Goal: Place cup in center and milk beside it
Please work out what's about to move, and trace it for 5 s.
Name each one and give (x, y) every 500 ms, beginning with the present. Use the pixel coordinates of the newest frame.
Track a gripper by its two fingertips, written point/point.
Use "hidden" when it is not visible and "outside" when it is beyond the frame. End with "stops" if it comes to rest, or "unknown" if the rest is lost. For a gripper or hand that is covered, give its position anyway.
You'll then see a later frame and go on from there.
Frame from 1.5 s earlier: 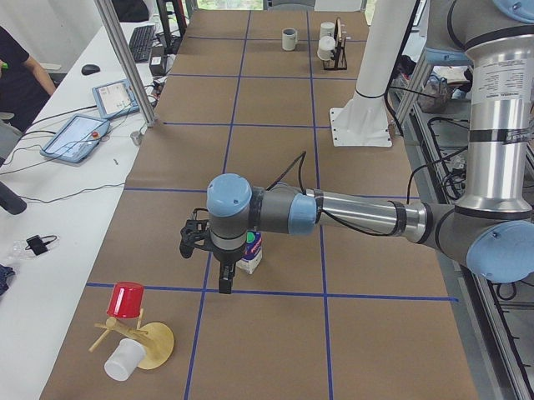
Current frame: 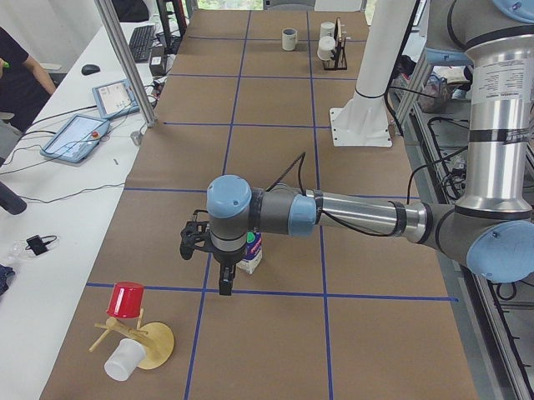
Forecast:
robot's right gripper: (270, 3)/outside (267, 2)/outside (267, 4)/outside (267, 4)/outside (269, 6)/outside (278, 19)/(276, 13) (285, 25)/(282, 20) (290, 27)/(286, 22) (291, 29)/(287, 24) (291, 32)/(288, 28) (289, 33)/(288, 33)

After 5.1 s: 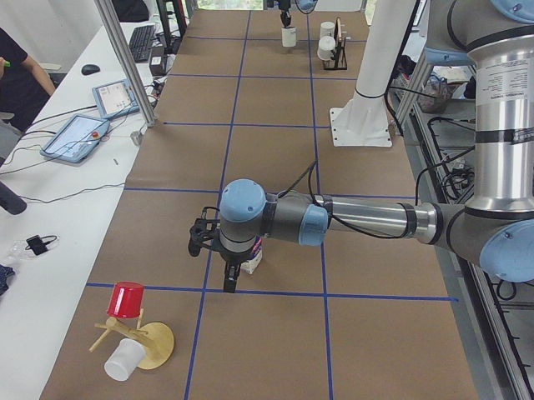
white mug: (289, 37) (268, 41) (247, 46) (238, 62) (239, 88) (239, 108) (235, 111) stops
robot's left gripper: (229, 287)/(235, 256) (227, 285)/(233, 255) (226, 283)/(232, 253) (226, 278)/(232, 248) (226, 280)/(232, 249) (227, 284)/(233, 253) (227, 280)/(232, 249) (224, 247)/(233, 218) (240, 240)/(255, 218) (238, 245)/(254, 224) (234, 244)/(248, 223)
robot's right gripper: (288, 32)/(288, 32) (275, 25)/(275, 25) (247, 30)/(247, 30) (237, 62)/(237, 61) (236, 91)/(236, 90) (237, 101)/(237, 101) (232, 104)/(231, 98) (223, 92)/(224, 83) (223, 74)/(225, 66) (225, 67)/(227, 60) (225, 67)/(227, 60)

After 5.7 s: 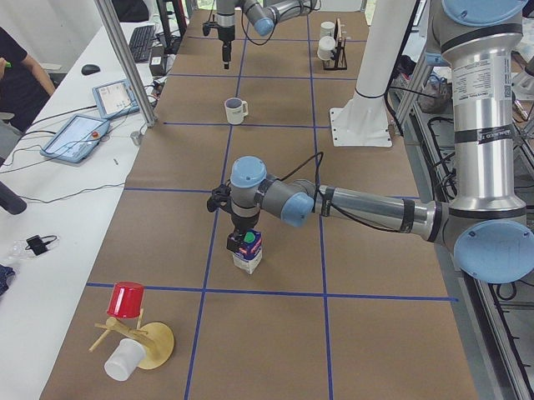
milk carton with green cap: (247, 252) (244, 238) (240, 224) (236, 203) (227, 158) (219, 116) (225, 115) (230, 115) stops
robot's left gripper: (236, 250)/(250, 229) (241, 248)/(253, 231) (244, 235)/(252, 223) (224, 187)/(231, 176) (213, 132)/(216, 124) (215, 109)/(217, 101) (224, 108)/(225, 101) (226, 108)/(227, 101) (226, 108)/(228, 95) (211, 101)/(213, 85) (215, 134)/(218, 116)
robot's right gripper: (227, 70)/(229, 62) (228, 71)/(229, 63) (228, 71)/(229, 63) (228, 71)/(230, 63) (233, 65)/(235, 57) (235, 58)/(236, 50) (236, 55)/(236, 48) (236, 55)/(236, 47) (235, 54)/(236, 47) (235, 48)/(237, 41) (235, 26)/(236, 19)

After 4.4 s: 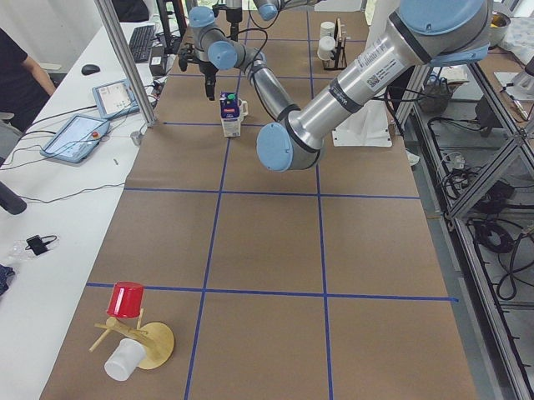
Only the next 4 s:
robot's left gripper: (213, 100)/(215, 84) (214, 125)/(218, 107) (221, 191)/(222, 169) (217, 239)/(215, 211) (225, 298)/(224, 267) (228, 297)/(226, 266) (234, 287)/(231, 258) stops
robot's right gripper: (235, 50)/(236, 43) (234, 31)/(236, 24) (243, 6)/outside (248, 4)/outside (257, 7)/outside stops

